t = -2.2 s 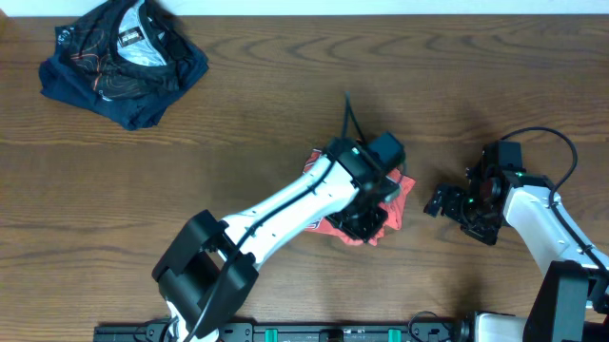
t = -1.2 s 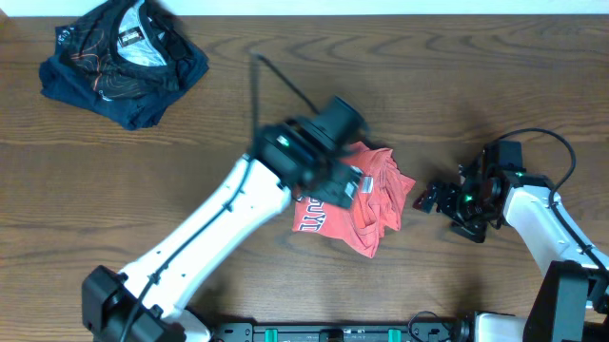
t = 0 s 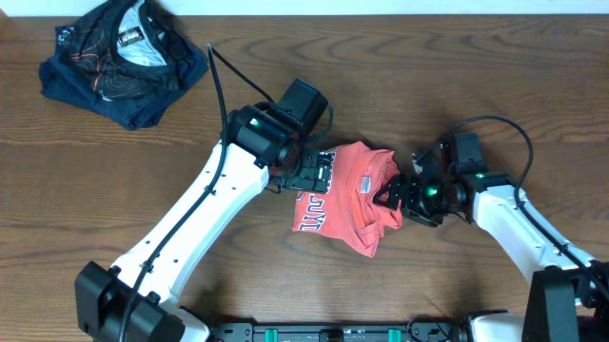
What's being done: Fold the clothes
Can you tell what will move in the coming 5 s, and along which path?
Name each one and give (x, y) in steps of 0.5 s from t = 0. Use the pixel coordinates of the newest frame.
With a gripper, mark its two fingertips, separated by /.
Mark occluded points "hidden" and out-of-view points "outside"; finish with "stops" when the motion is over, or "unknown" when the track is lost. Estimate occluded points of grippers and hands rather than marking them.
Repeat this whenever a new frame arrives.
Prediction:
red t-shirt with white lettering: (347, 197) (346, 197) (346, 196) (342, 196) (338, 195) (339, 194) (340, 195) (342, 196) (342, 196) (342, 196) (335, 197)
robot's right gripper: (374, 199)/(397, 211) (375, 192)/(381, 195) (369, 196)/(387, 205) (355, 200)/(372, 206) (365, 202)/(365, 202) (362, 194)/(368, 197) (372, 197)/(382, 201) (416, 190)/(419, 192) (407, 182)/(407, 182) (386, 188)/(386, 188) (366, 195)/(366, 195)

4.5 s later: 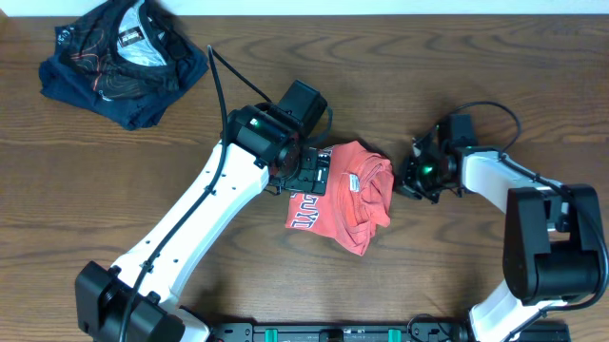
red t-shirt with white lettering: (342, 196) (335, 197) (328, 198) (321, 199) (321, 199) (322, 199) (326, 201) stops
robot's left gripper: (271, 174)/(319, 182) (271, 174)/(319, 182) (267, 170)/(315, 178) (248, 168)/(297, 172) stops
robot's right gripper: (386, 188)/(386, 188) (366, 195)/(366, 195) (384, 169)/(410, 182) (339, 186)/(364, 189) (344, 180)/(357, 182) (356, 188)/(356, 188) (383, 198)/(388, 199) (373, 176)/(397, 180) (349, 185)/(357, 186) (352, 194)/(363, 196) (382, 208)/(391, 208)

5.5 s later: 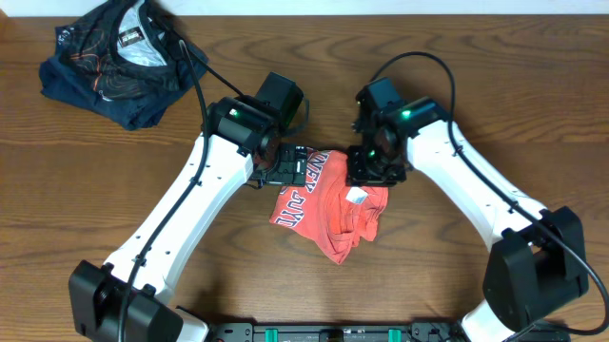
robot's right gripper: (344, 183)/(361, 183) (348, 218)/(357, 218) (374, 217)/(379, 217) (339, 183)/(357, 183) (326, 190)/(343, 190) (328, 192)/(340, 191) (352, 184)/(361, 184) (350, 190)/(364, 189) (328, 231)/(343, 227) (335, 239)/(348, 235) (354, 235)/(355, 235)

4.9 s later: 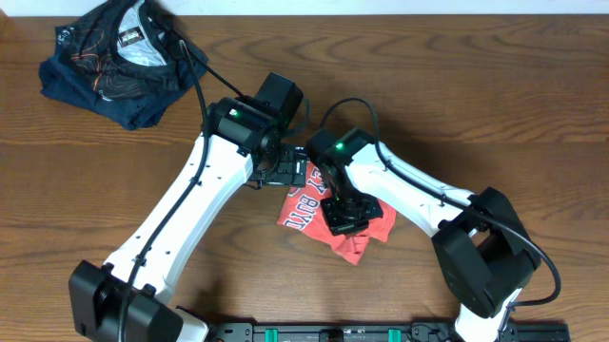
red t-shirt with white lettering: (339, 202) (343, 204) (344, 204) (344, 204) (344, 204) (344, 204) (344, 204) (344, 204) (344, 204) (344, 204) (352, 205)
robot's left gripper: (246, 171)/(295, 175) (234, 168)/(283, 169) (219, 168)/(269, 166) (177, 173)/(226, 161) (177, 173)/(226, 161) (189, 190)/(234, 178) (190, 193)/(236, 182) (205, 182)/(249, 174) (253, 179)/(288, 175) (273, 186)/(301, 182) (310, 204)/(332, 199)
robot's right gripper: (348, 236)/(348, 236) (372, 228)/(385, 226) (351, 189)/(356, 189) (345, 189)/(345, 189) (393, 196)/(395, 196) (361, 155)/(368, 155) (374, 185)/(379, 185) (410, 170)/(422, 171) (376, 154)/(416, 156) (378, 148)/(414, 151) (377, 147)/(413, 150)

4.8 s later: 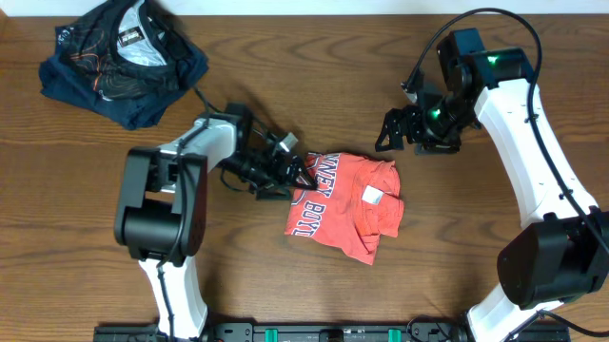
red t-shirt with white lettering: (344, 204) (364, 205) (371, 196) (355, 155) (283, 79) (206, 39) (166, 36) (126, 33) (109, 33) stops
robot's left gripper: (294, 197)/(317, 191) (328, 203)/(349, 203) (345, 195)/(346, 196) (330, 146)/(330, 147) (256, 73)/(257, 73) (177, 22)/(178, 22) outside (87, 34)/(88, 34) (48, 51)/(77, 39) (16, 3)/outside outside
robot's right gripper: (378, 147)/(414, 151) (378, 147)/(413, 150) (378, 147)/(413, 150) (380, 152)/(415, 155) (385, 161)/(420, 164) (385, 161)/(421, 166) (386, 161)/(421, 167) (386, 161)/(421, 167) (382, 163)/(418, 168) stops

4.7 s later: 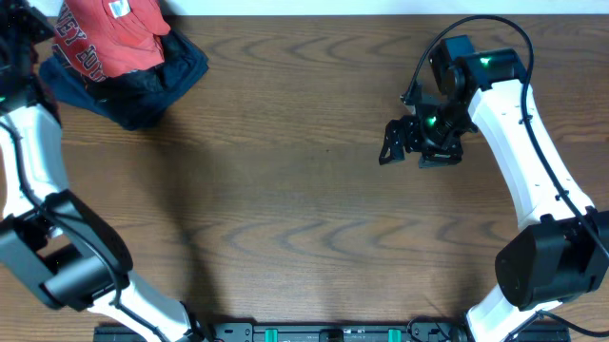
robot's left gripper: outside (72, 15)/(73, 14) (64, 1)/(65, 1) outside (126, 2)/outside outside (117, 115)/(174, 109) (168, 232)/(223, 240) (172, 236)/(226, 244) stops
robot's right gripper: (381, 161)/(417, 164) (380, 163)/(416, 167) (378, 165)/(414, 168) (378, 165)/(415, 169) (371, 171)/(409, 173) (370, 165)/(407, 165) (401, 171)/(445, 164) (390, 188)/(443, 184) (388, 158)/(441, 160) (378, 149)/(430, 150) (389, 152)/(440, 155)

